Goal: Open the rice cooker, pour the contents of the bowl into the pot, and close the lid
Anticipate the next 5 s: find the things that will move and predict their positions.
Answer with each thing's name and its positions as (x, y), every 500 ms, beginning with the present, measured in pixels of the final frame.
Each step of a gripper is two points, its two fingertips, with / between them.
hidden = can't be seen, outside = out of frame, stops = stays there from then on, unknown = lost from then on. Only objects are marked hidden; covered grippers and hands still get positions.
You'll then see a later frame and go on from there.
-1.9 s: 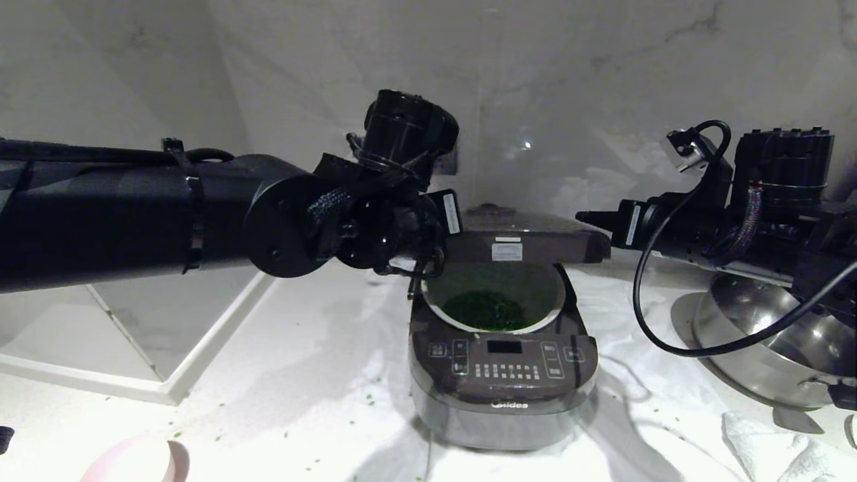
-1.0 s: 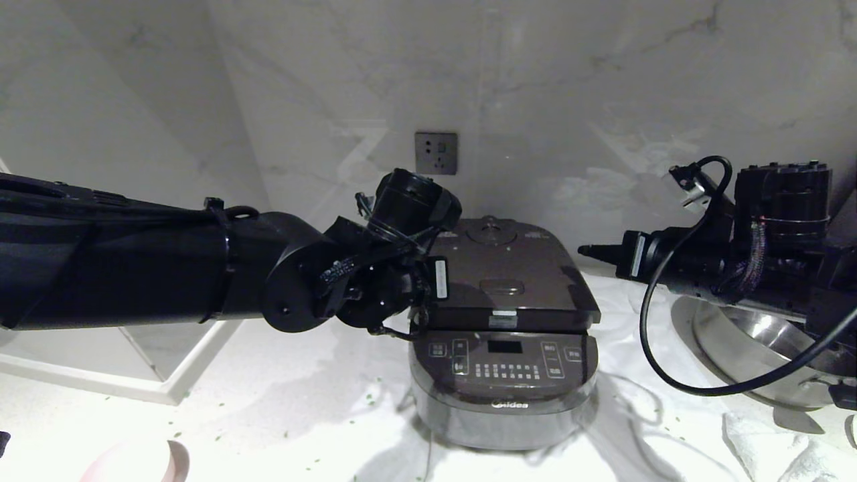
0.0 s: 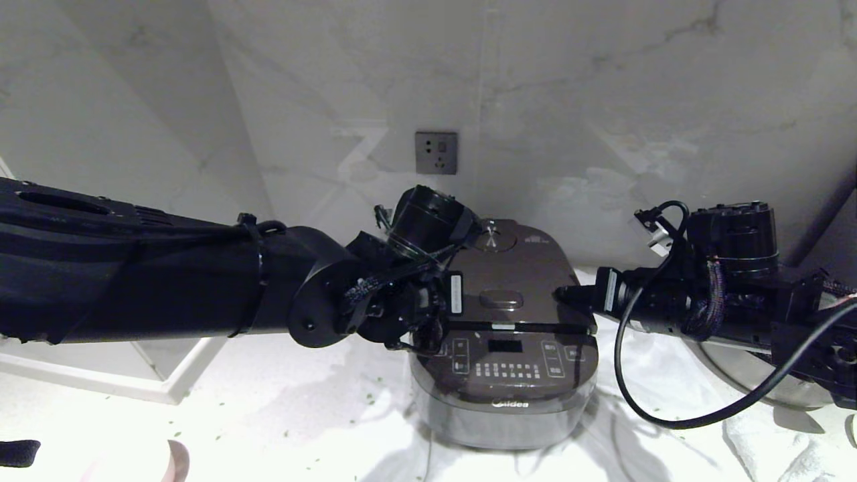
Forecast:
robot's left gripper: (430, 292)/(433, 292) (430, 302)/(433, 301) (433, 301)/(436, 301) (428, 266)/(431, 266) (411, 294)/(414, 294) (412, 314)/(415, 314) (409, 277)/(412, 277) (402, 271)/(405, 270) (409, 276)/(413, 275) (410, 278)/(413, 277) (406, 269)/(409, 269)
robot's right gripper: (562, 295)/(562, 295) (559, 305)/(560, 305) (561, 308)/(562, 308) (568, 284)/(569, 285) (554, 291)/(554, 291) (550, 310)/(551, 310) (547, 315)/(548, 315) (542, 321)/(543, 322) (550, 302)/(551, 303) (553, 290)/(554, 291) (545, 320)/(546, 321)

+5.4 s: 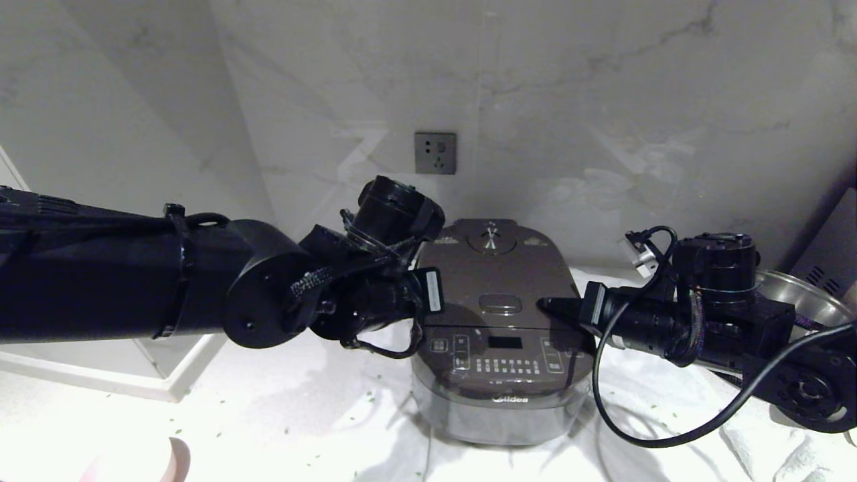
brown rice cooker lid: (498, 277) (498, 277) (500, 276) (504, 267) (506, 223) (505, 175) stops
robot's left gripper: (414, 294)/(418, 294) (432, 332)/(436, 331) (430, 324)/(433, 324) (398, 268)/(401, 267) (378, 228)/(382, 226) (331, 176)/(335, 175) (231, 203)/(235, 203) (15, 206)/(21, 206) outside outside outside
robot's right gripper: (545, 320)/(545, 321) (546, 322)/(547, 322) (551, 319)/(552, 320) (567, 291)/(568, 291) (595, 235)/(596, 236) (653, 178)/(653, 178) (739, 184)/(740, 184) outside outside stops

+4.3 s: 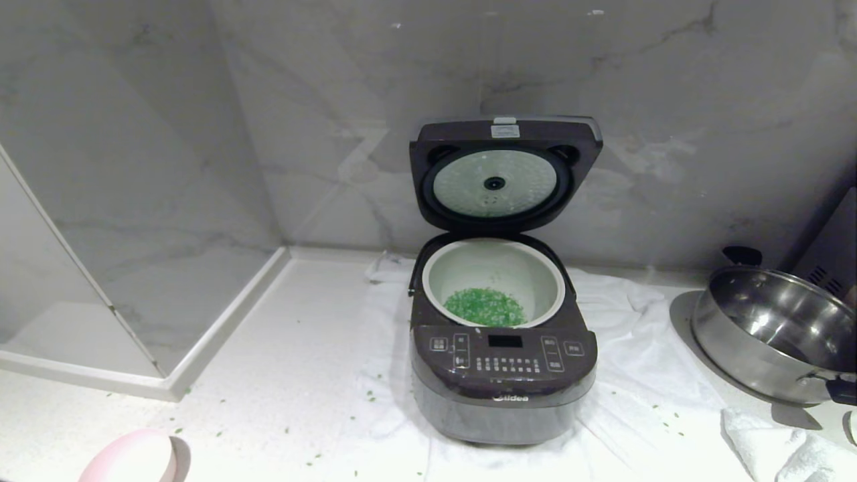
brown rice cooker lid: (503, 173) (503, 173) (503, 173) (503, 173) (503, 173) (498, 168) (490, 160) (499, 158) (630, 169) (786, 198) (838, 228)
chrome faucet handle: hidden hidden hidden hidden hidden hidden hidden hidden hidden (102, 311) (193, 279)

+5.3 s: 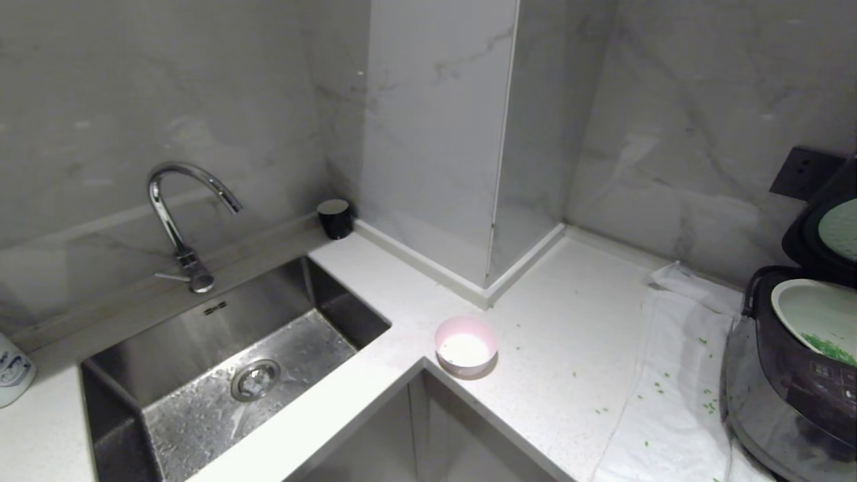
chrome faucet handle: (193, 280) (201, 286) (209, 292) (270, 276) stops
robot's left gripper: outside outside outside outside outside (5, 441)/(10, 441) (150, 316)/(154, 315) (229, 287)/(232, 286) (238, 290)/(253, 283) (226, 288)/(262, 269) (224, 279)/(266, 256)

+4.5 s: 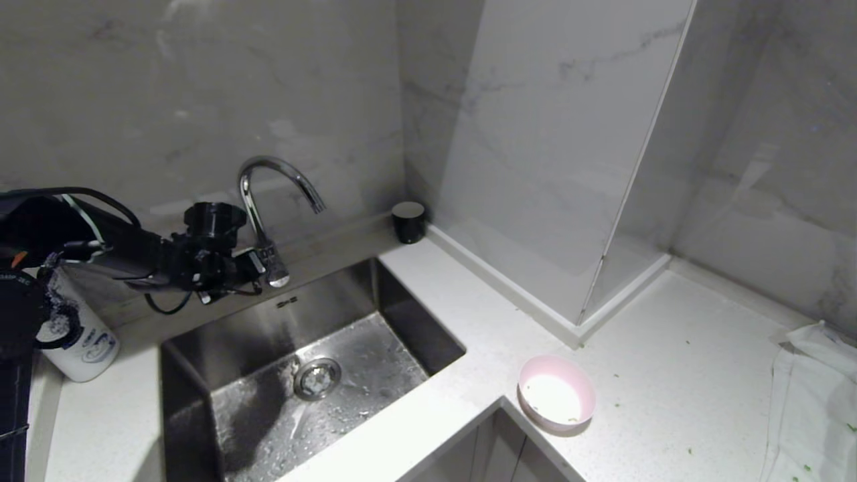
robot's left gripper: (226, 288)/(262, 270) (224, 279)/(266, 257) (233, 272)/(261, 257) (242, 266)/(246, 264) (239, 268)/(243, 266) (242, 270)/(246, 267) (243, 270)/(247, 268) (244, 272)/(248, 270) (244, 274)/(248, 272) (241, 273)/(246, 271) (230, 278)/(258, 263)

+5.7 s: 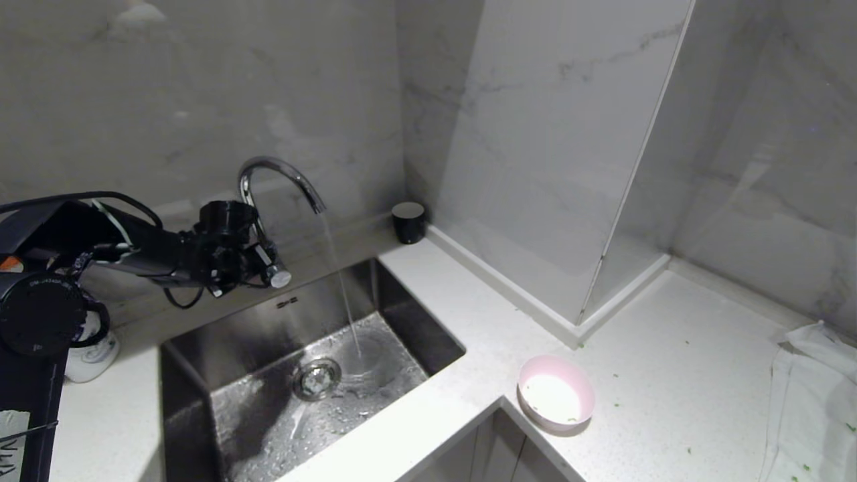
robot's left gripper: (225, 284)/(267, 259) (225, 288)/(274, 261) (240, 290)/(292, 262) (252, 309)/(307, 283) (304, 327)/(362, 306) (380, 312)/(439, 297) (465, 313)/(527, 305) (495, 351)/(560, 355) (501, 379)/(565, 388) (491, 383)/(551, 392) (510, 386)/(532, 390)

